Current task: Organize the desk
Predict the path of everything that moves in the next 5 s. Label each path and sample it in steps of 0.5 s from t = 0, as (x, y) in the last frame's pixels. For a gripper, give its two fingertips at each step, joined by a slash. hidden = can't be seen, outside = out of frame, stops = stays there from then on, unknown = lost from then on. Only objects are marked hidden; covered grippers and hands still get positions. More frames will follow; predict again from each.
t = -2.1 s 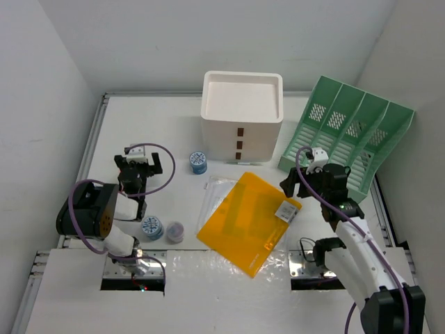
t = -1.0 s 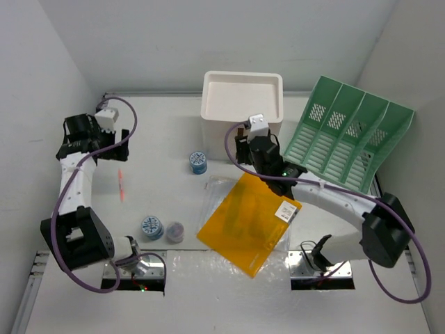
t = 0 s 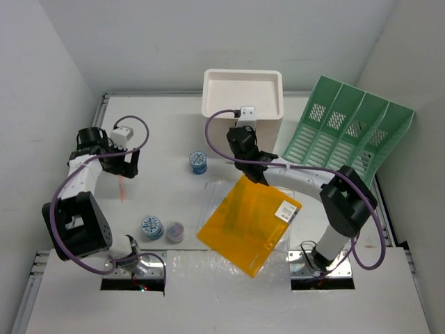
blue jar with patterned lid: (152, 228) (152, 228) (152, 228) (152, 228) (152, 228) (152, 228) hidden (172, 172) (184, 172) stops
white drawer with brown handle: (241, 127) (241, 137) (241, 147) stops
robot's left gripper: (116, 165)/(138, 172) (134, 166)/(151, 178) (145, 154)/(160, 170) (137, 179)/(144, 203) (158, 211)/(153, 237) (153, 213)/(151, 237) (155, 213)/(154, 229) (163, 162)/(168, 181) (181, 164)/(184, 183) (185, 164)/(187, 183) (185, 153)/(190, 182)
robot's right gripper: (242, 132)/(243, 132) (240, 153)/(241, 153) (234, 175)/(241, 172) (224, 197)/(242, 177) (226, 203)/(244, 183) (226, 202)/(244, 182) (225, 201)/(243, 182) (217, 195)/(230, 168) (191, 186)/(194, 153) (187, 189)/(187, 162) (195, 178)/(198, 157)

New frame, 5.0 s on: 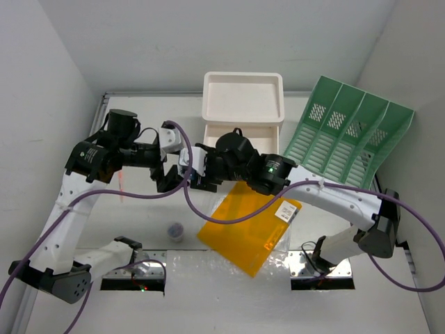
blue jar with patterned lid: (185, 171) hidden hidden (254, 151) hidden (254, 151) stops
blue jar with patterned lid: hidden (198, 162) (198, 162) (198, 162) (198, 162) (199, 160) (198, 159) (191, 156) (163, 120) (175, 109) (186, 116)
robot's left gripper: (185, 154)/(190, 183) (177, 135)/(191, 160) (174, 141)/(189, 164) (167, 149)/(182, 167) (184, 148)/(192, 170) (194, 143)/(200, 164) (198, 151)/(201, 164) (184, 152)/(189, 164) (157, 122)/(168, 132) (167, 106)/(175, 114) (188, 119)/(194, 128)
robot's right gripper: (193, 179)/(196, 159) (248, 145)/(256, 127) (252, 147)/(260, 121) (254, 139)/(267, 111) (253, 146)/(270, 119) (255, 147)/(273, 121) (255, 149)/(273, 122) (255, 152)/(272, 126) (249, 152)/(265, 125) (217, 148)/(228, 117) (192, 142)/(200, 111)

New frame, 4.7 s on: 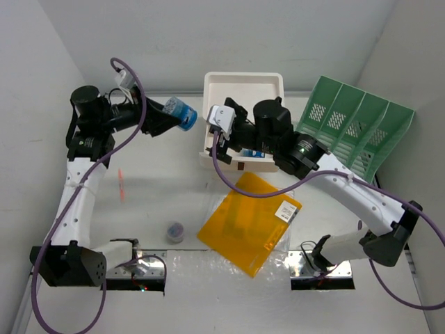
blue jar with patterned lid: (254, 151) (254, 151) (254, 151) (254, 151) (254, 151) (254, 151) (254, 151) (254, 151) (253, 146) (252, 135) hidden
blue jar with patterned lid: (180, 113) (189, 118) (201, 124) (213, 131) (223, 136) (227, 144) (226, 148) (226, 148) (226, 144) (227, 135) hidden
white drawer with brown handle: (241, 147) (241, 147) (241, 147) (241, 147) (241, 147) (241, 147) (241, 147) (241, 147) (241, 142) (242, 134) (241, 127)
robot's left gripper: (174, 112)/(181, 120) (188, 119)/(194, 127) (186, 119)/(195, 134) (157, 109)/(178, 125) (152, 118)/(174, 133) (164, 97)/(185, 109) (191, 80)/(211, 92) (193, 90)/(213, 100) (196, 93)/(213, 100) (202, 93)/(209, 97) (203, 94)/(209, 98)
robot's right gripper: (207, 146)/(216, 115) (190, 141)/(198, 112) (192, 137)/(198, 118) (221, 141)/(225, 123) (226, 144)/(230, 116) (248, 125)/(262, 116) (249, 161)/(264, 158) (235, 174)/(247, 171) (239, 161)/(242, 160) (242, 152)/(242, 152) (241, 138)/(242, 138)

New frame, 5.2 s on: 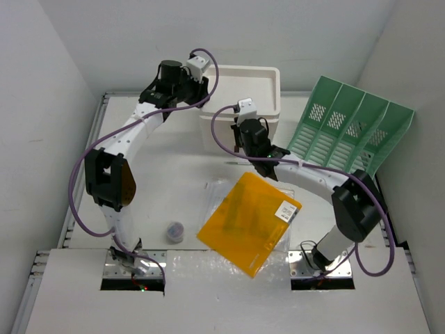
white drawer with brown handle: (238, 136) (237, 136) (237, 136) (237, 136) (237, 136) (237, 136) (237, 136) (237, 136) (237, 138) (235, 146) (234, 148)
robot's left gripper: (203, 94)/(210, 98) (202, 93)/(209, 97) (195, 84)/(216, 96) (145, 80)/(172, 93) (83, 167)/(111, 169) (95, 177)/(118, 180) (105, 180)/(126, 182) (106, 180)/(126, 182) (107, 182)/(127, 184) (108, 181)/(127, 184) (117, 181)/(135, 185)
robot's right gripper: (239, 127)/(240, 127) (239, 122)/(240, 122) (236, 117)/(256, 107) (234, 160)/(250, 149) (232, 165)/(247, 156) (235, 169)/(251, 161) (236, 143)/(243, 142) (231, 138)/(240, 137) (238, 136)/(238, 136) (235, 157)/(235, 157) (219, 171)/(236, 165)

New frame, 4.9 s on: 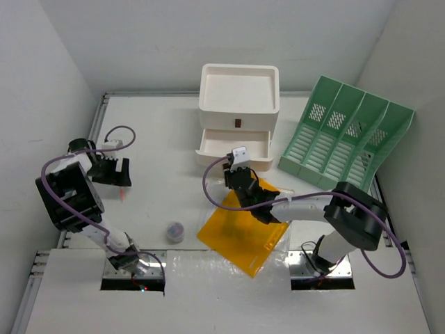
orange pen: (121, 185) (121, 185) (120, 184) (139, 154) (203, 142) hidden hidden (251, 148) stops
robot's left gripper: (113, 181)/(131, 184) (114, 180)/(130, 182) (123, 178)/(124, 178) (140, 149)/(141, 149) (227, 125)/(227, 127) (234, 122)/(241, 143) (208, 90)/(225, 111) (193, 93)/(212, 110) (192, 90)/(211, 107) (186, 69)/(209, 78) (195, 78)/(211, 84)
robot's right gripper: (226, 167)/(235, 165) (228, 178)/(246, 170) (235, 177)/(254, 168) (238, 171)/(259, 162) (262, 172)/(284, 166) (262, 180)/(281, 173) (255, 175)/(259, 173) (248, 166)/(249, 166) (246, 160)/(247, 160) (262, 144)/(271, 142) (269, 144)/(275, 143)

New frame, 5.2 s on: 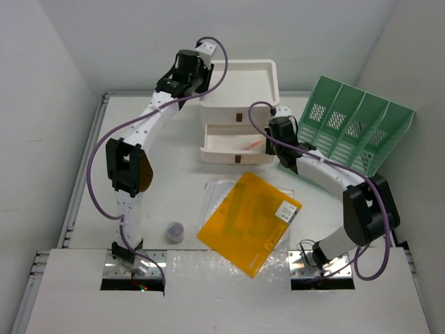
orange pen: (252, 145) (253, 142) (252, 138) (246, 136) (250, 139) (251, 138) (252, 137) hidden hidden hidden hidden
grey pen: hidden (243, 164) (243, 164) (243, 164) (243, 164) hidden hidden hidden hidden hidden (252, 111)
white drawer with brown handle: (238, 143) (238, 141) (236, 138) (235, 137) (234, 136) (235, 135) (236, 133) stops
robot's left gripper: (201, 81)/(207, 83) (201, 80)/(207, 83) (200, 79)/(206, 82) (201, 79)/(206, 81) (200, 79)/(205, 81) (200, 79)/(205, 81) (200, 79)/(205, 81) (200, 79)/(205, 81) (200, 79)/(205, 81) (199, 80)/(213, 87) (192, 88)/(206, 107)
robot's right gripper: (270, 143)/(271, 143) (271, 139)/(271, 139) (269, 131)/(270, 131) (262, 116)/(283, 111) (234, 186)/(240, 177) (235, 172)/(246, 160) (234, 167)/(245, 156) (236, 169)/(237, 168) (242, 163)/(242, 162) (240, 139)/(240, 139) (257, 105)/(258, 105)

